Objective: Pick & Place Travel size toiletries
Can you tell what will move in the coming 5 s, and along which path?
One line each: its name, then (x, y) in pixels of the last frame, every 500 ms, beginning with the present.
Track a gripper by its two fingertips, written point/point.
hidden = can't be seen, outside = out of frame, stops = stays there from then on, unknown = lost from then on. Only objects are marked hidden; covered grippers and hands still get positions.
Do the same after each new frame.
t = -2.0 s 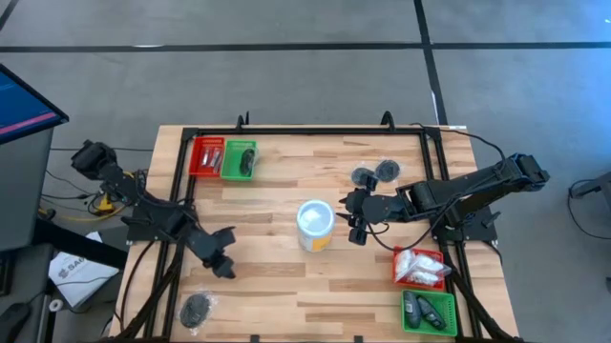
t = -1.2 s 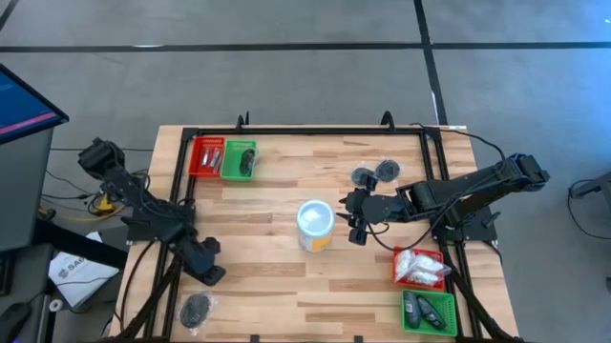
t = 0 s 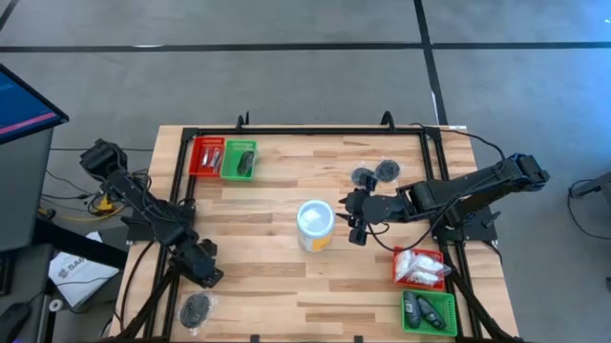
black disc in clear bag: (196, 311) (196, 311) (197, 311) (200, 311) (220, 304) (242, 267) (256, 224) (250, 185) (241, 161) (237, 155) (237, 156)
robot's left gripper: (197, 284)/(204, 288) (195, 287)/(203, 292) (198, 291)/(199, 292) (198, 293)/(198, 293) (218, 287)/(218, 287) (239, 262)/(239, 262) (250, 221)/(250, 221) (242, 183)/(242, 183) (230, 159)/(230, 159) (227, 150)/(227, 150) (233, 151)/(233, 151)

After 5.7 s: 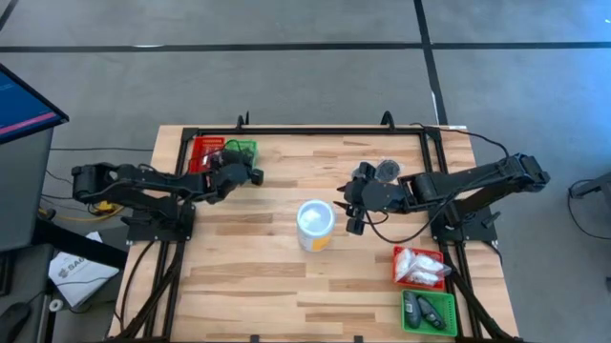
small silver nail clipper: hidden hidden (355, 199) (355, 199) hidden hidden hidden hidden hidden hidden (320, 171)
robot's left gripper: (247, 155)/(250, 156) (249, 154)/(257, 157) (260, 157)/(266, 163) (267, 169)/(272, 175) (269, 175)/(274, 182) (270, 176)/(274, 183) (269, 177)/(273, 184) (269, 177)/(273, 184) (269, 177)/(273, 184) (270, 175)/(274, 182) (271, 169)/(275, 176)
robot's right gripper: (334, 201)/(336, 190) (346, 183)/(350, 174) (361, 192)/(364, 183) (358, 201)/(359, 194) (359, 203)/(360, 194) (356, 205)/(357, 193) (354, 205)/(354, 193) (355, 204)/(355, 199) (355, 202)/(355, 199) (343, 189)/(343, 186) (324, 175)/(324, 172)

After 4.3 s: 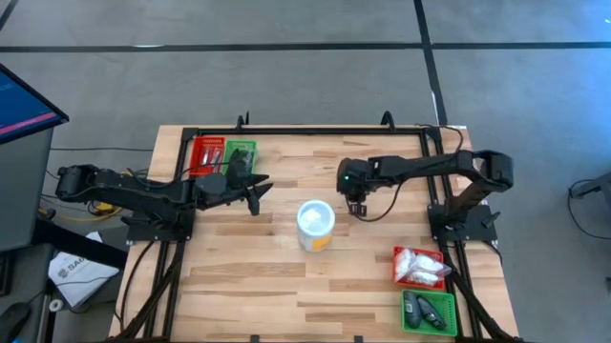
small silver nail clipper: hidden hidden (316, 171) (309, 172) (306, 173) (304, 173) (303, 174) (299, 175) (277, 167) (244, 152) (239, 151)
robot's left gripper: (269, 176)/(274, 183) (271, 171)/(275, 178) (273, 169)/(276, 177) (279, 170)/(281, 180) (297, 173)/(299, 183) (312, 175)/(313, 185) (313, 179)/(314, 183) (311, 182)/(312, 186) (281, 166)/(283, 169) (253, 155)/(253, 155) (246, 152)/(246, 152)
robot's right gripper: (348, 195)/(348, 193) (332, 181)/(332, 178) (315, 174)/(316, 170) (307, 177)/(307, 173) (304, 178)/(304, 175) (304, 178)/(304, 174) (304, 179)/(304, 176) (304, 183)/(304, 175) (310, 186)/(310, 174) (313, 188)/(313, 178) (316, 190)/(316, 180)

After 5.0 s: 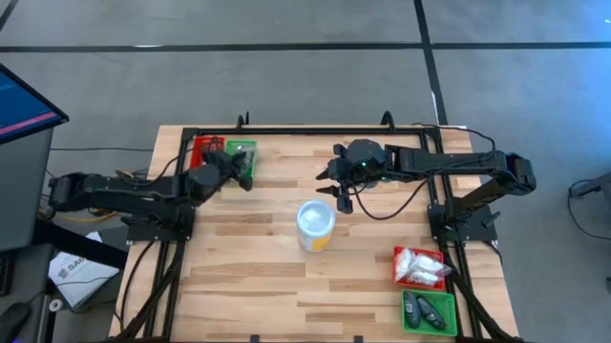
small silver nail clipper: (239, 151) (221, 145) hidden hidden hidden hidden (212, 156) stops
robot's left gripper: (246, 152)/(246, 152) (226, 148)/(226, 148) (211, 156)/(211, 156) (207, 163)/(207, 163) (213, 158)/(214, 158) (236, 157)/(238, 158) (254, 172)/(255, 173) (264, 186)/(265, 188) (274, 195)/(275, 198) (279, 198)/(280, 200) (280, 198)/(280, 200)
robot's right gripper: (316, 190)/(316, 180) (317, 191)/(317, 182) (318, 191)/(318, 182) (319, 192)/(318, 183) (322, 190)/(322, 182) (334, 179)/(336, 172) (349, 167)/(353, 162) (362, 161)/(366, 157) (365, 161)/(370, 157) (362, 170)/(368, 163) (359, 169)/(368, 161)

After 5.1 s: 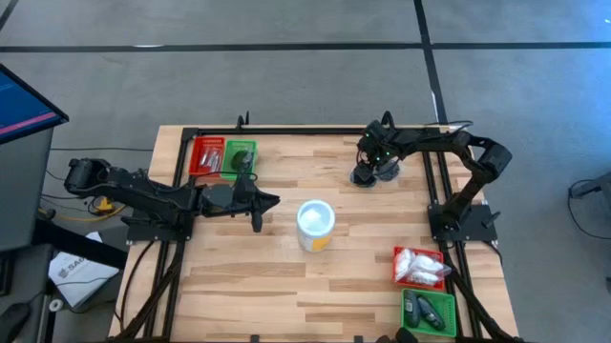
black disc in clear bag: (364, 177) (363, 178) (361, 178) (355, 173) (344, 170) (324, 167) (306, 165) (296, 168) (288, 170) (285, 168) (277, 160)
robot's left gripper: (280, 198)/(280, 200) (280, 198)/(280, 200) (280, 198)/(280, 200) (280, 197)/(280, 200) (281, 193)/(282, 195) (280, 180)/(281, 182) (278, 171)/(282, 180) (288, 170)/(293, 183) (292, 165)/(296, 172) (291, 164)/(292, 165) (284, 160)/(285, 161)
robot's right gripper: (359, 169)/(367, 161) (353, 173)/(358, 167) (354, 171)/(355, 171) (353, 166)/(353, 166) (344, 156)/(344, 156) (329, 149)/(329, 149) (308, 151)/(308, 151) (292, 153)/(292, 153) (291, 156)/(291, 156) (294, 161)/(294, 160) (303, 160)/(304, 156)

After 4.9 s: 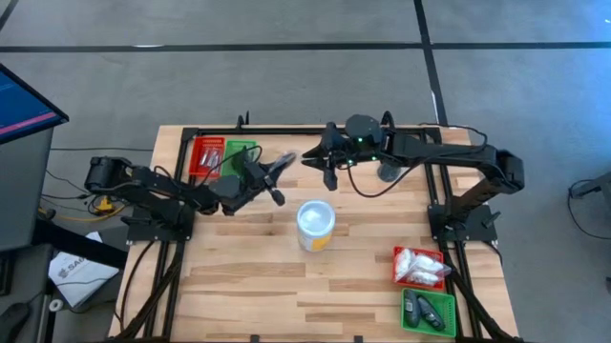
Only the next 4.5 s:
black disc in clear bag: (284, 162) (253, 153) (247, 152) (243, 155) stops
robot's left gripper: (286, 161)/(286, 162) (256, 151)/(257, 152) (243, 149)/(244, 150) (237, 153)/(238, 154) (232, 154)/(234, 155) (232, 155)/(238, 158) (232, 152)/(244, 157) (246, 153)/(257, 159) (259, 168)/(269, 177) (262, 172)/(271, 182)
robot's right gripper: (300, 162)/(301, 157) (312, 167)/(312, 163) (316, 174)/(317, 170) (317, 175)/(318, 171) (318, 176)/(318, 171) (319, 176)/(319, 172) (324, 175)/(324, 171) (346, 160)/(348, 157) (375, 157)/(378, 155) (394, 162)/(398, 161)

